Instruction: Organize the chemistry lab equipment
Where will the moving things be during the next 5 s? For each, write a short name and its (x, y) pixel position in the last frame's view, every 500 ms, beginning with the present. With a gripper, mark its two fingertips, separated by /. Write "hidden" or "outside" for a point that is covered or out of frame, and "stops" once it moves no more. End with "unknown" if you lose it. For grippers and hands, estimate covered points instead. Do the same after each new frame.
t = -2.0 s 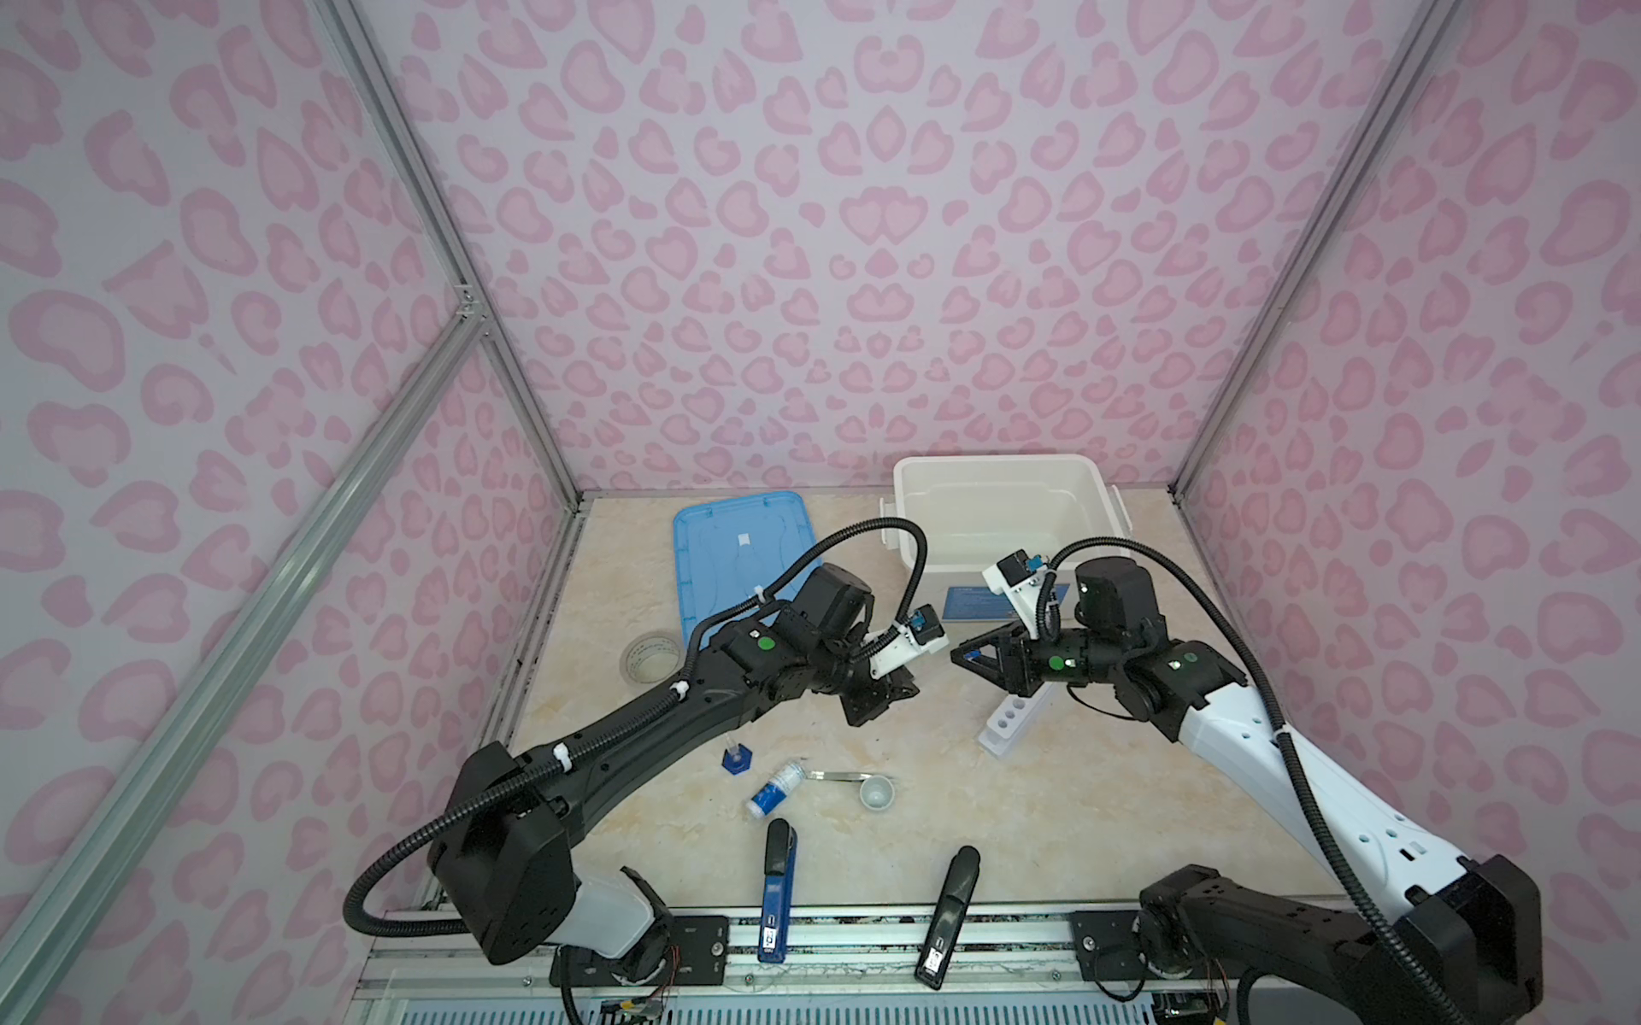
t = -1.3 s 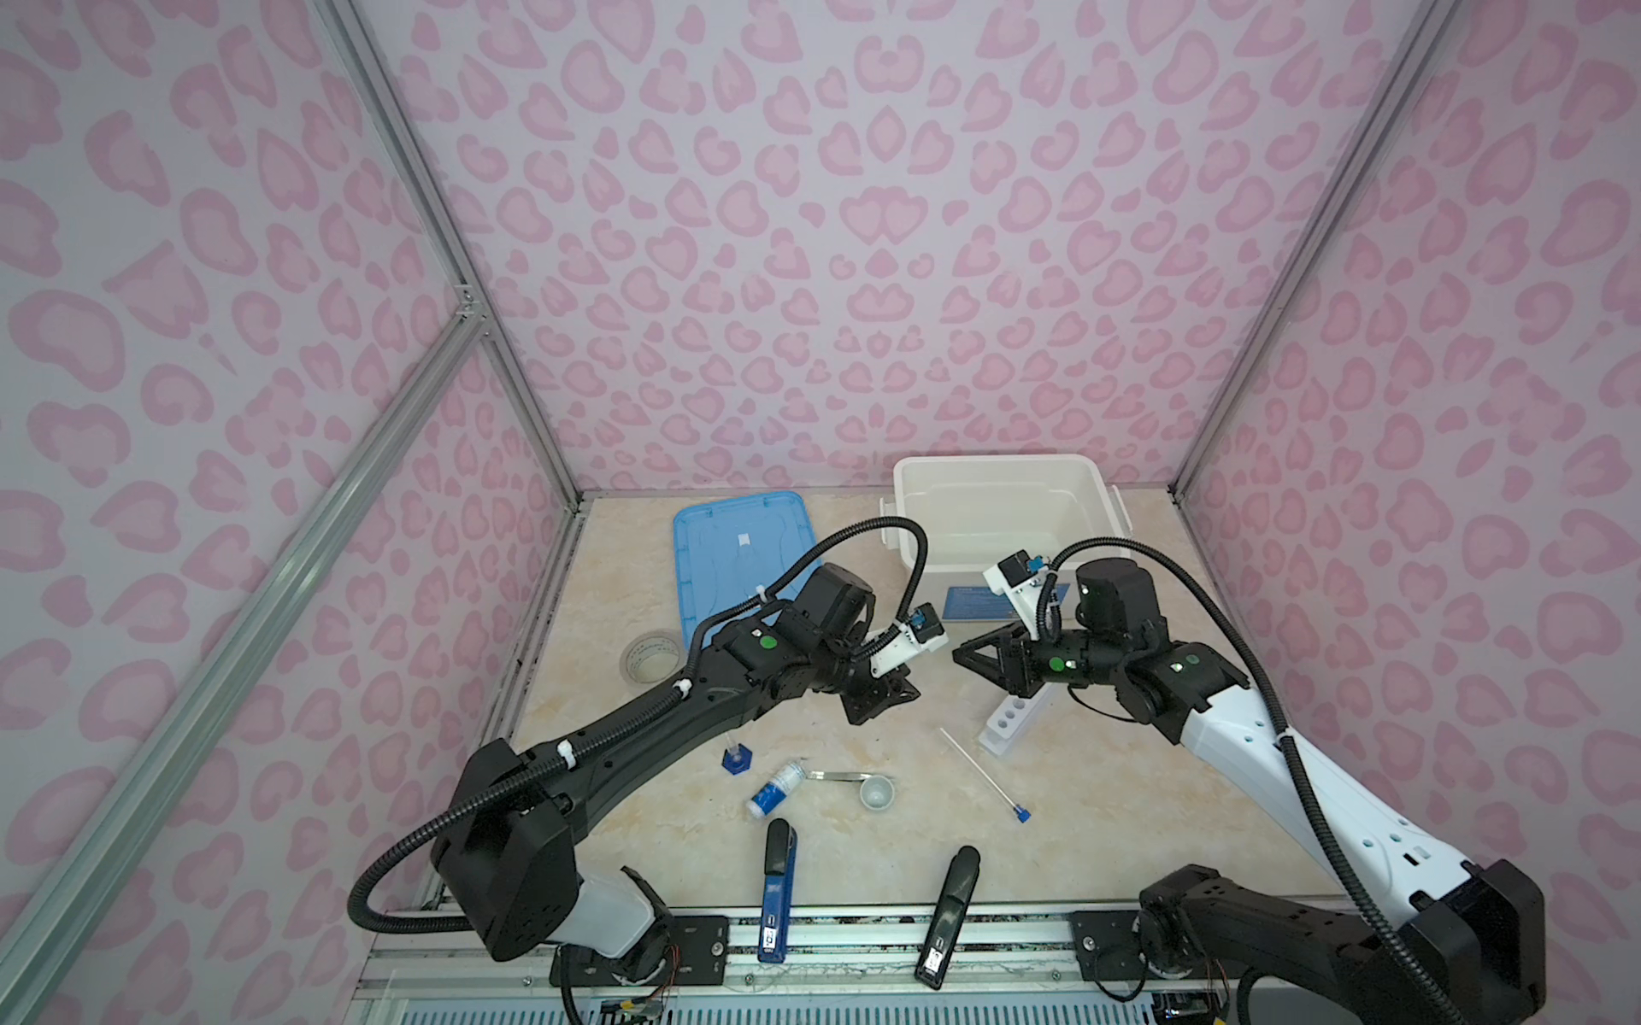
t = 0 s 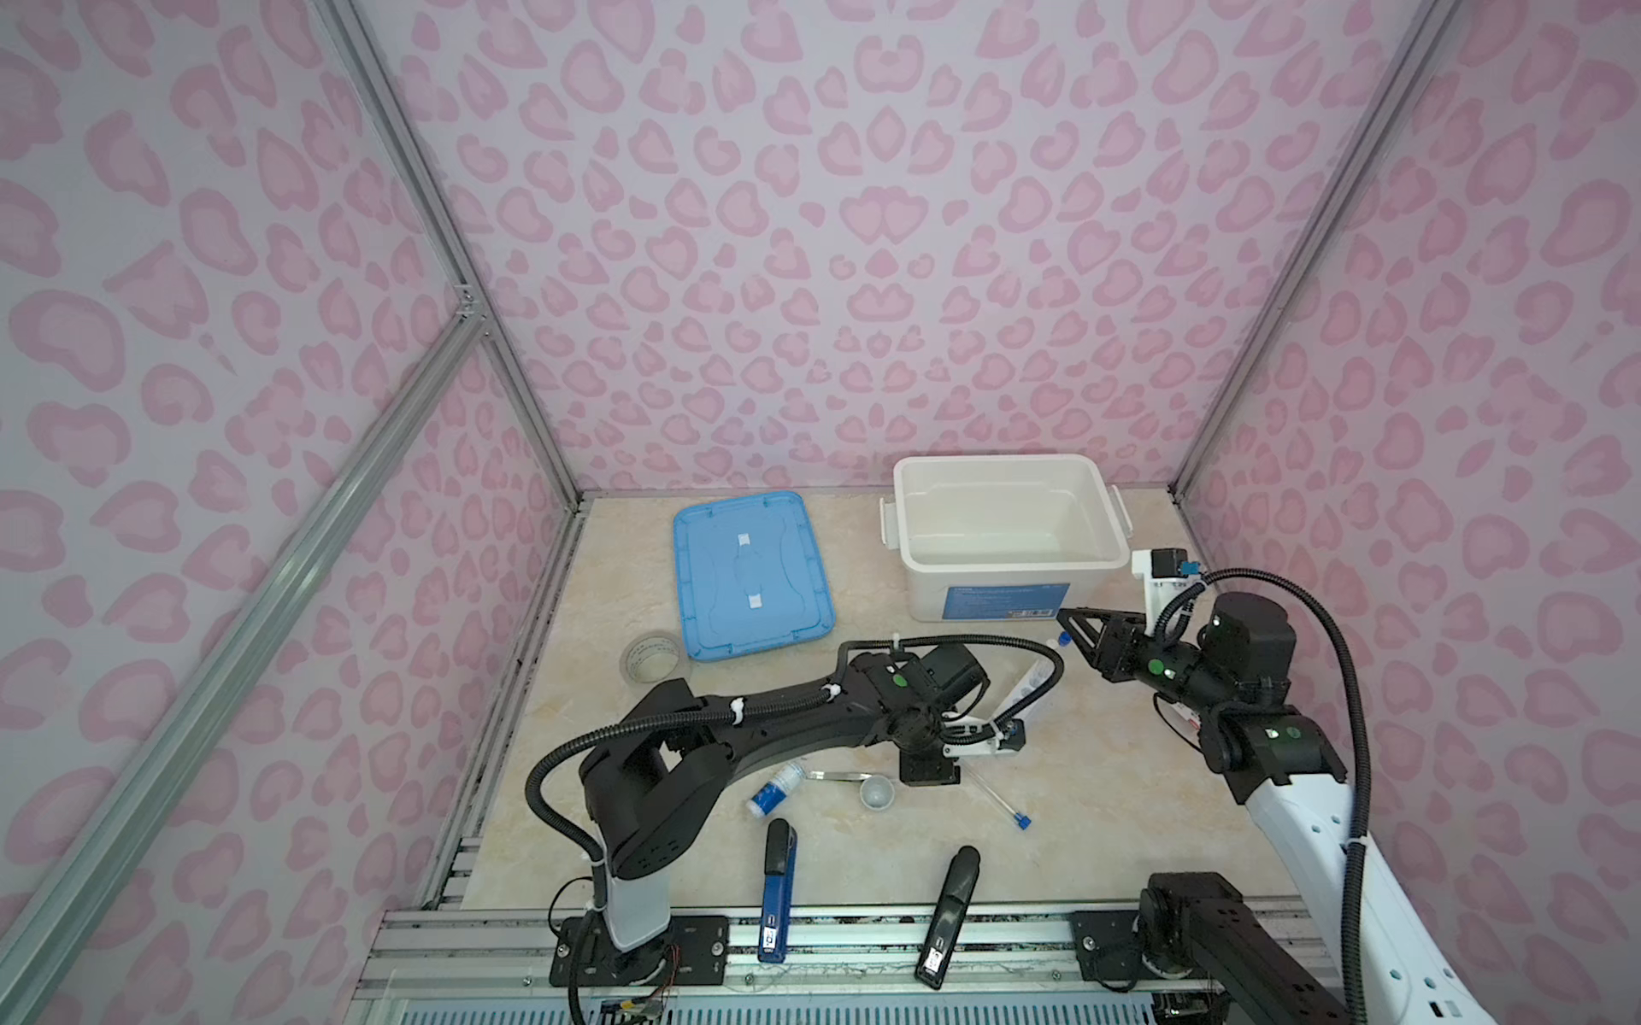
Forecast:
test tube with blue cap: (990, 792) (986, 796) (995, 788) (1006, 773) (1005, 776) (1006, 773) (1002, 776) (1006, 771) (1006, 747) (975, 685) (956, 659)
robot's left gripper: (948, 745)/(950, 783) (955, 757)/(956, 794) (960, 757)/(960, 792) (970, 746)/(969, 780) (973, 748)/(972, 782) (974, 742)/(974, 777) (971, 750)/(971, 774) (966, 765)/(967, 776) (972, 749)/(972, 759) (931, 689)/(934, 699) (919, 675)/(923, 685)
robot's right gripper: (1060, 612)/(1074, 612) (1067, 597)/(1080, 596) (1072, 587)/(1084, 586) (1071, 585)/(1082, 584) (1071, 584)/(1082, 584) (1070, 586)/(1081, 585) (1073, 584)/(1083, 583) (1075, 585)/(1086, 584) (1094, 589)/(1107, 591) (1043, 593)/(1063, 588) (993, 643)/(1013, 631)

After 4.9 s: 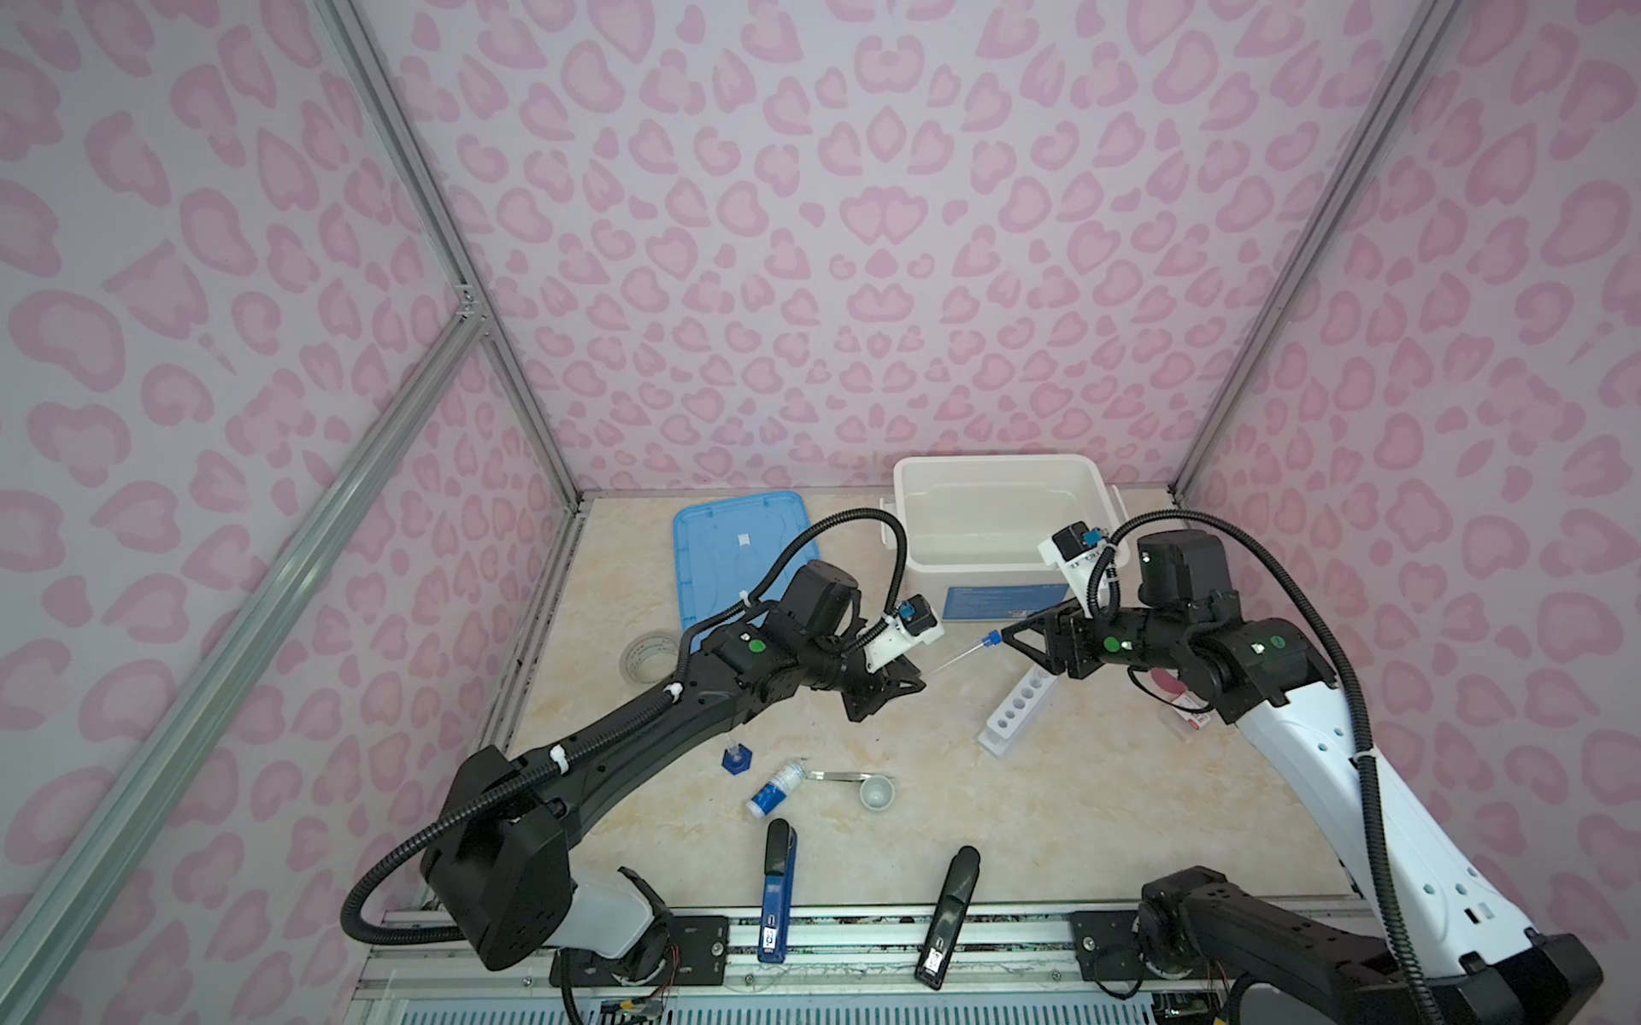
test tube with blue cap: (956, 659) (956, 659) (954, 659) (969, 659) (991, 661) (1018, 666) (1046, 671) stops
robot's left gripper: (918, 676)/(922, 686) (920, 676)/(923, 686) (914, 678)/(918, 688) (912, 662)/(925, 692) (852, 606)/(883, 644) (828, 592)/(862, 625) stops
robot's right gripper: (1003, 633)/(1026, 622) (976, 647)/(989, 639) (969, 644)/(975, 639) (971, 644)/(975, 641) (1032, 646)/(1039, 642) (1050, 656)/(1059, 652) (1051, 648)/(1059, 645) (1052, 645)/(1060, 642) (1049, 647)/(1057, 645) stops

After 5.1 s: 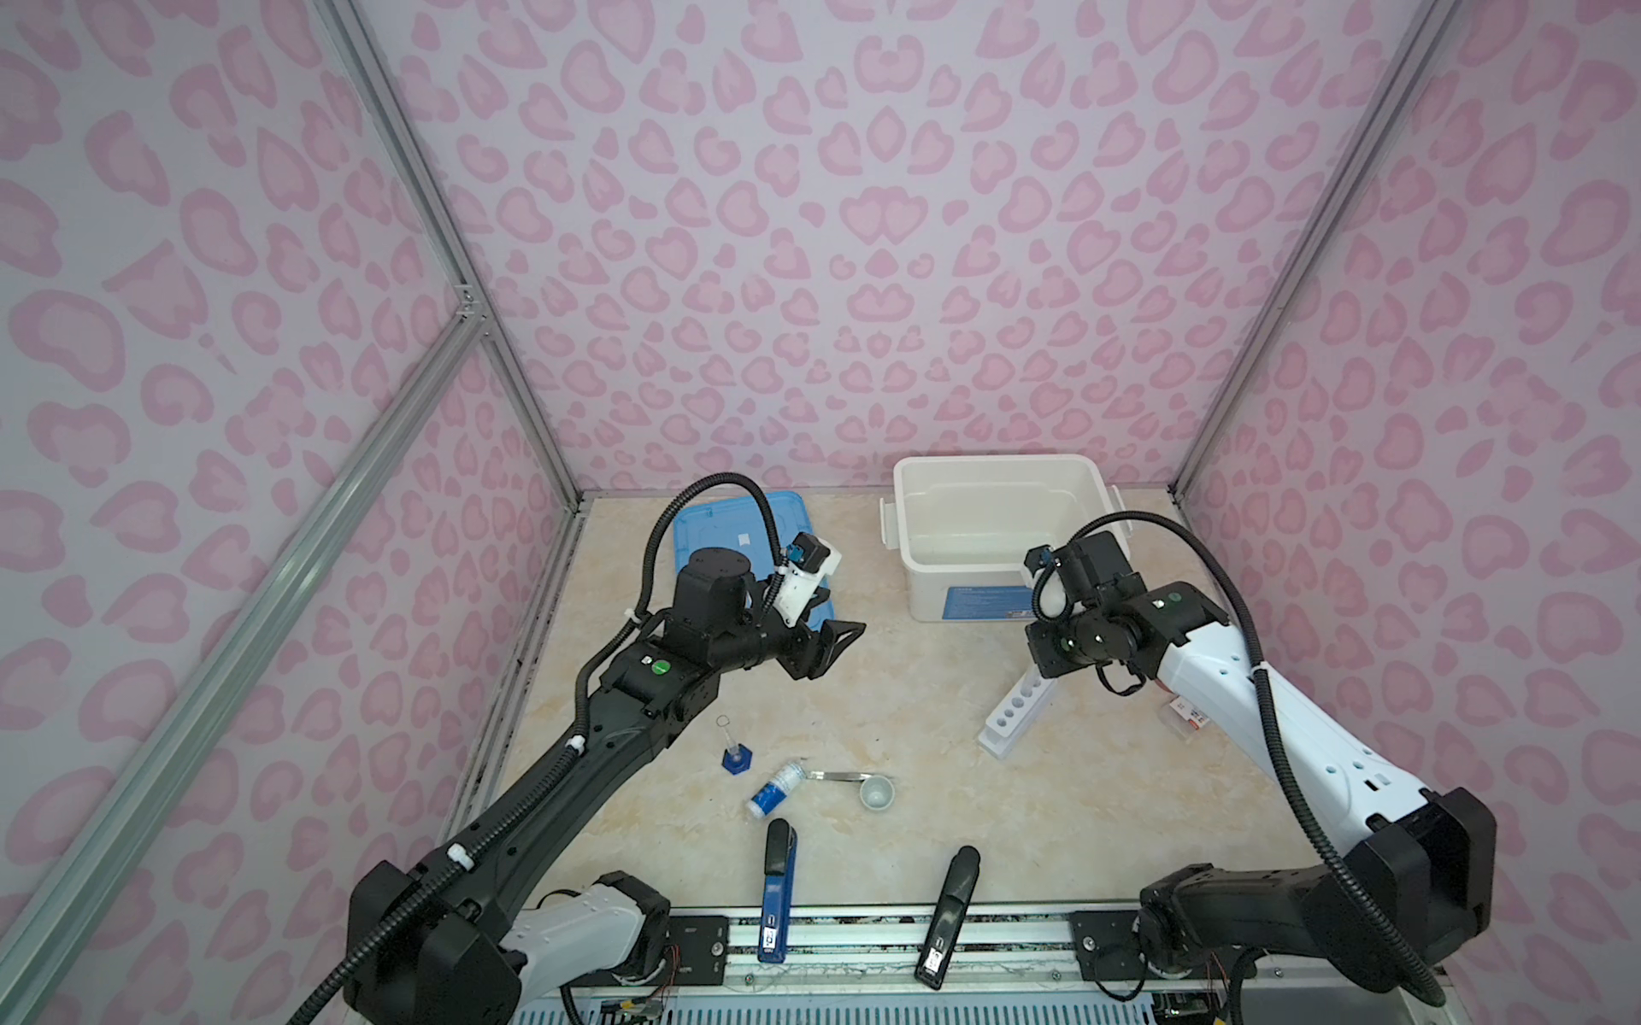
robot's left gripper: (829, 594)/(862, 627) (830, 596)/(862, 628) (830, 595)/(862, 628) (829, 590)/(861, 623) (779, 583)/(816, 608) (694, 591)/(735, 601) (685, 604)/(727, 611) stops
robot's right gripper: (1035, 650)/(1046, 647) (1034, 652)/(1048, 648) (1038, 656)/(1053, 651) (1035, 643)/(1050, 637) (972, 630)/(993, 616) (833, 674)/(852, 647) (764, 715)/(779, 687) (736, 718)/(750, 691) (727, 734)/(738, 708) (711, 740)/(721, 716) (708, 740)/(713, 727)

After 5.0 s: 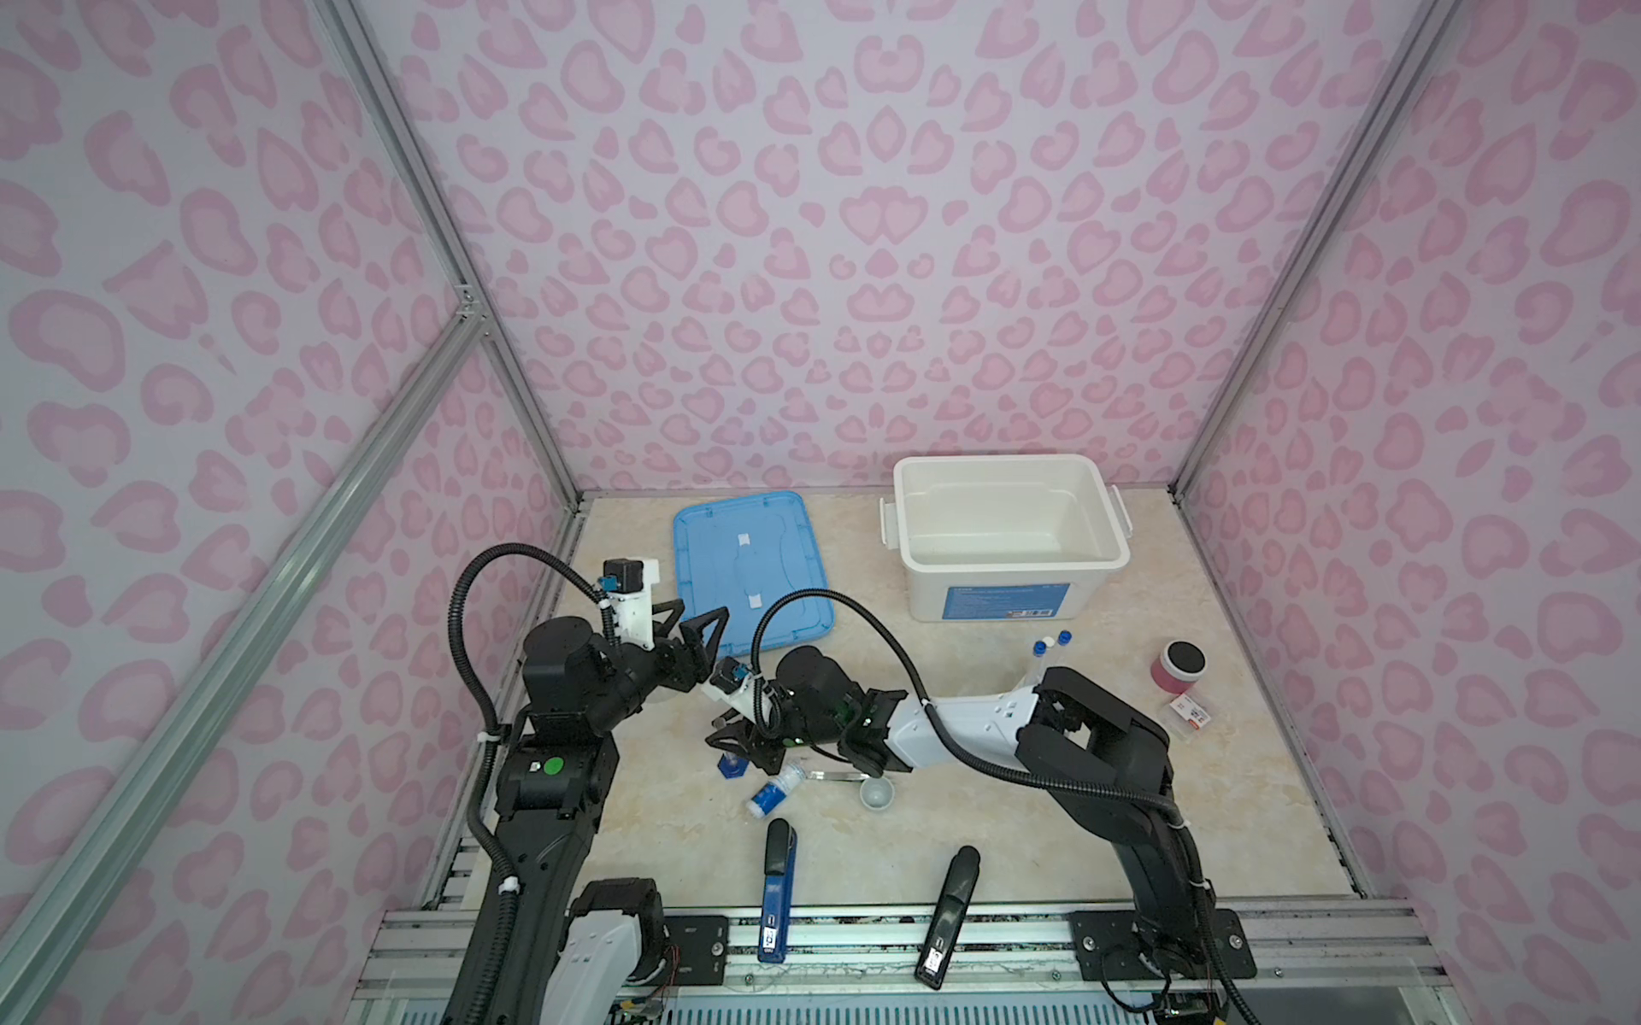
graduated cylinder with blue base: (728, 748) (728, 748) (765, 715) (835, 640) (911, 540) (945, 488) (929, 498) (922, 516) (920, 526) stops
robot's left gripper: (683, 603)/(725, 611) (683, 606)/(725, 613) (683, 604)/(725, 612) (699, 585)/(740, 598) (751, 583)/(791, 602) (777, 568)/(817, 587) (794, 543)/(832, 560) (797, 531)/(836, 548) stops
robot's right gripper: (708, 740)/(713, 727) (710, 733)/(714, 725) (742, 702)/(746, 695) (825, 621)/(830, 615) (913, 506)/(920, 501) (949, 450)/(956, 447) (919, 470)/(925, 466) (911, 490)/(917, 487) (907, 502)/(914, 498) stops

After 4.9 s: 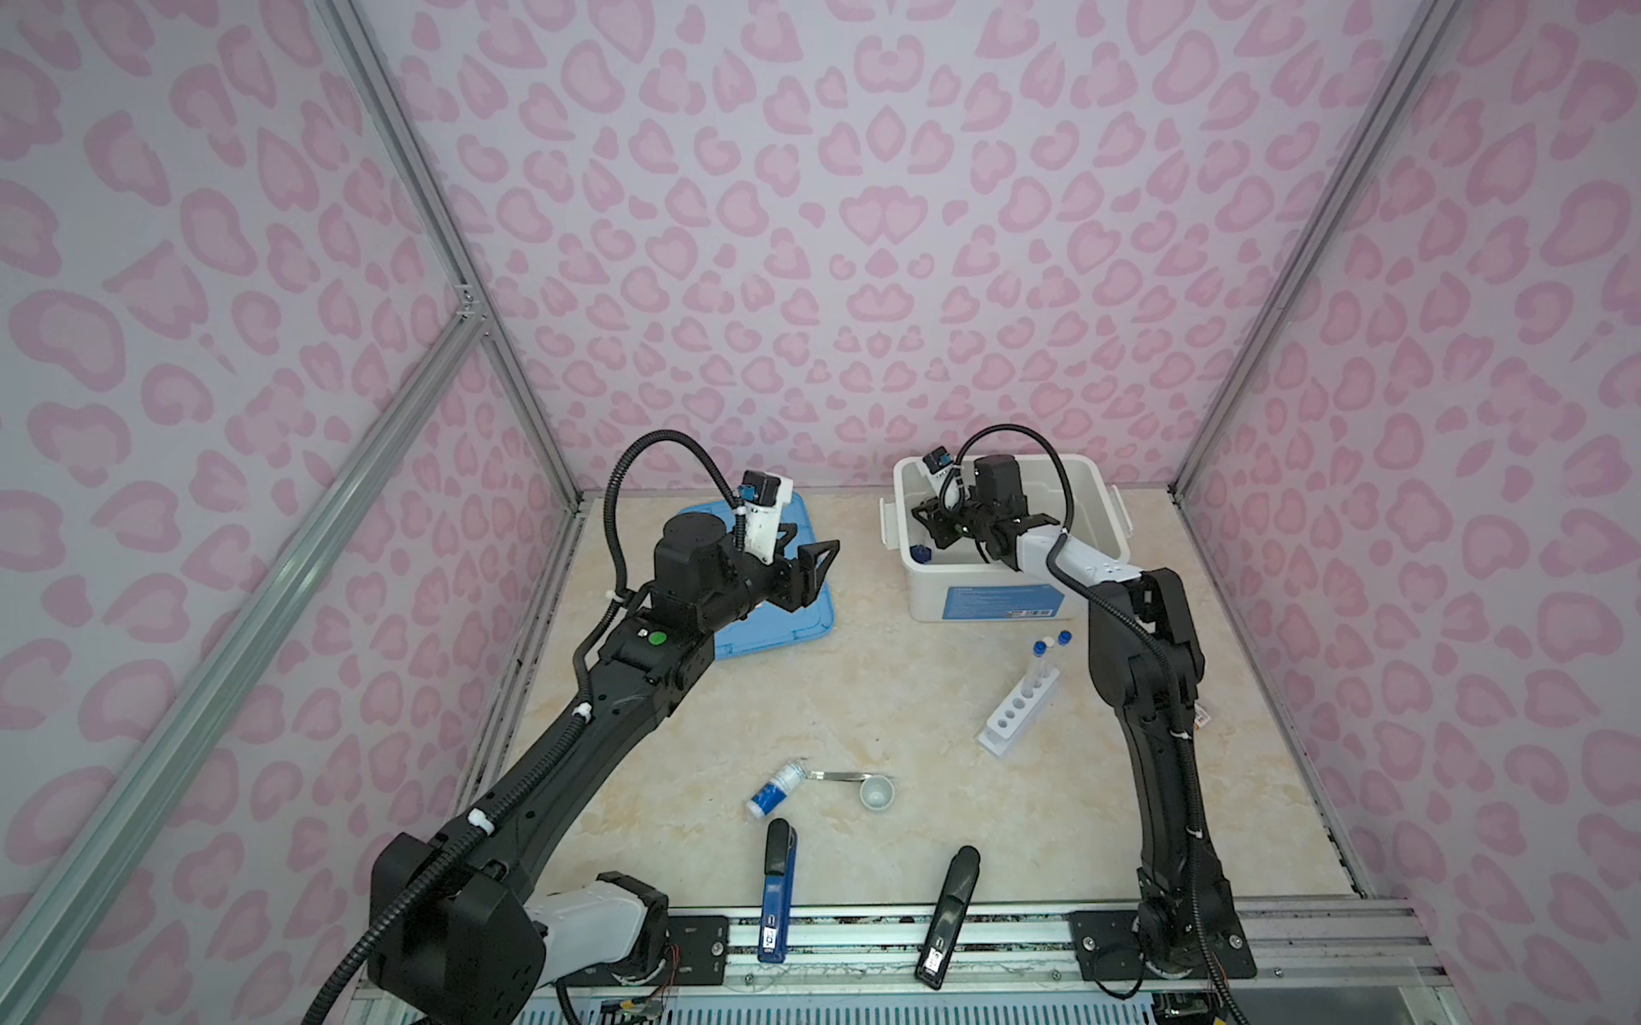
robot's left gripper: (798, 529)/(838, 545) (798, 527)/(838, 545) (798, 531)/(838, 549) (798, 529)/(838, 548) (781, 529)/(821, 549) (776, 545)/(814, 566) (755, 581)/(793, 600) (746, 583)/(784, 601) stops
robot's right gripper: (914, 511)/(922, 506) (912, 507)/(925, 498) (920, 482)/(936, 471) (947, 438)/(965, 429) (928, 518)/(948, 505) (900, 638)/(919, 622) (898, 740)/(917, 723) (886, 781)/(905, 764) (885, 790)/(902, 775) (879, 788)/(894, 777) (877, 788)/(886, 782)

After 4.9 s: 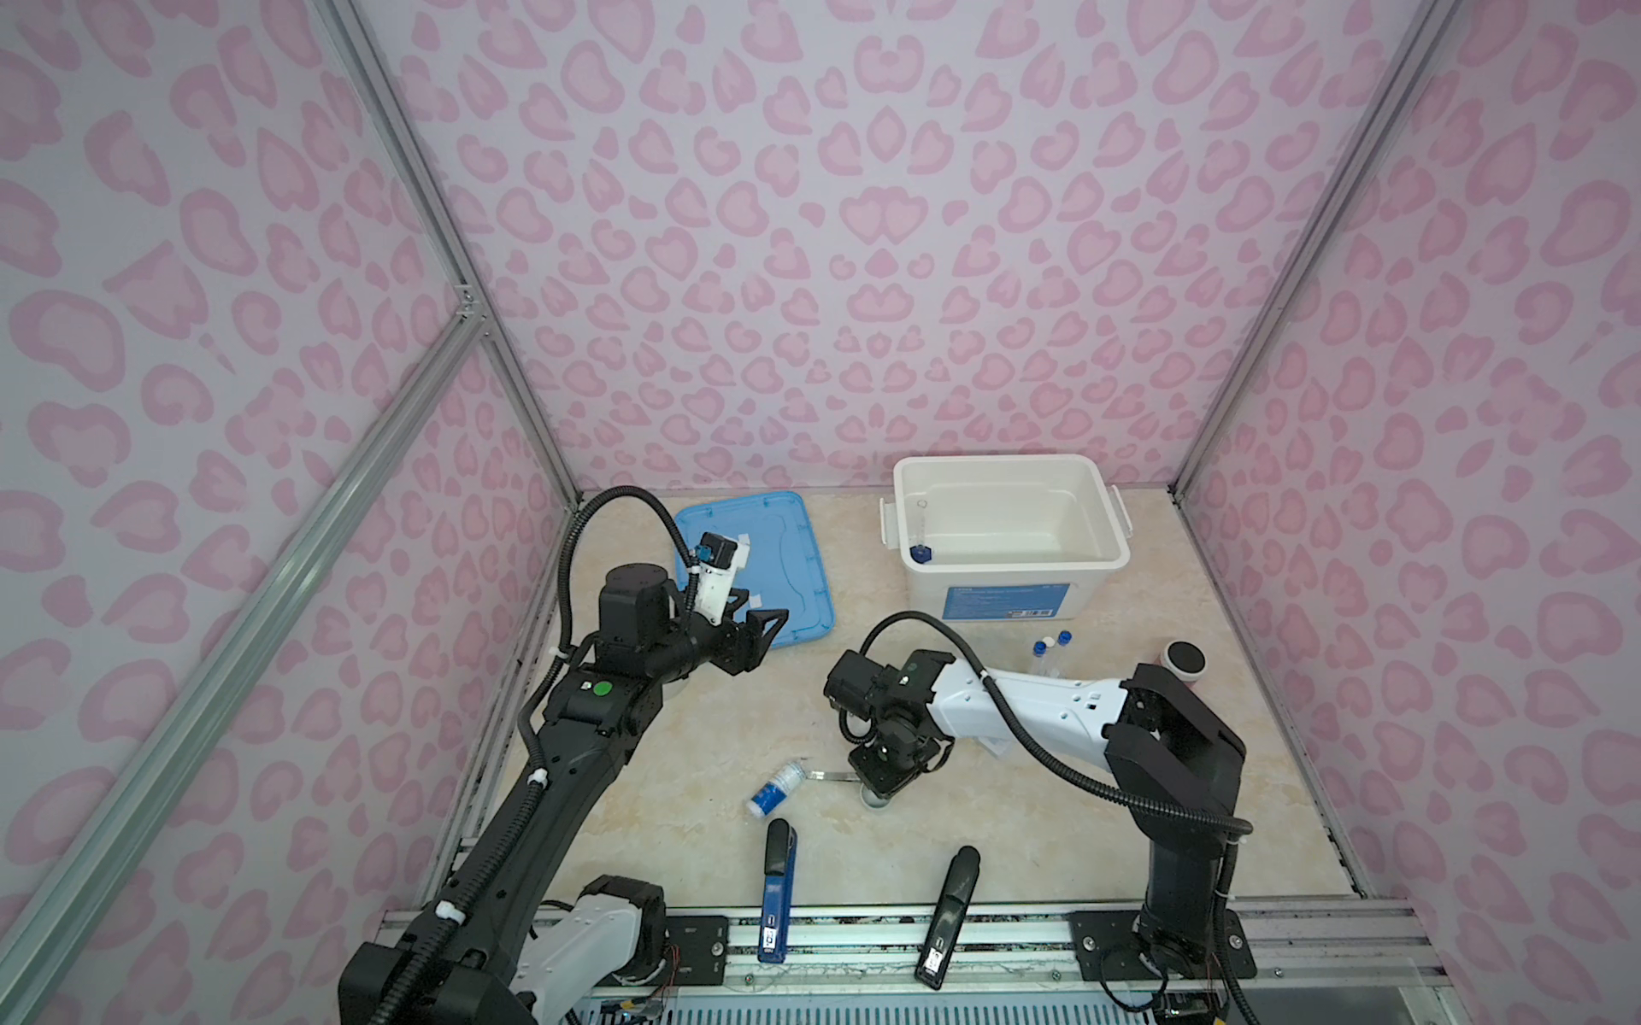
small clear glass flask: (874, 792) (872, 789) (872, 779) (880, 722) (897, 621) (934, 551) (951, 525) stops
robot's right gripper: (877, 789)/(886, 781) (882, 786)/(884, 785) (883, 770)/(884, 769) (890, 717)/(891, 716) (907, 604)/(908, 603) (946, 527)/(947, 526) (972, 514)/(973, 513) (974, 521)/(975, 521) (979, 525)/(980, 524) (971, 524)/(972, 524) (966, 520)/(967, 519)

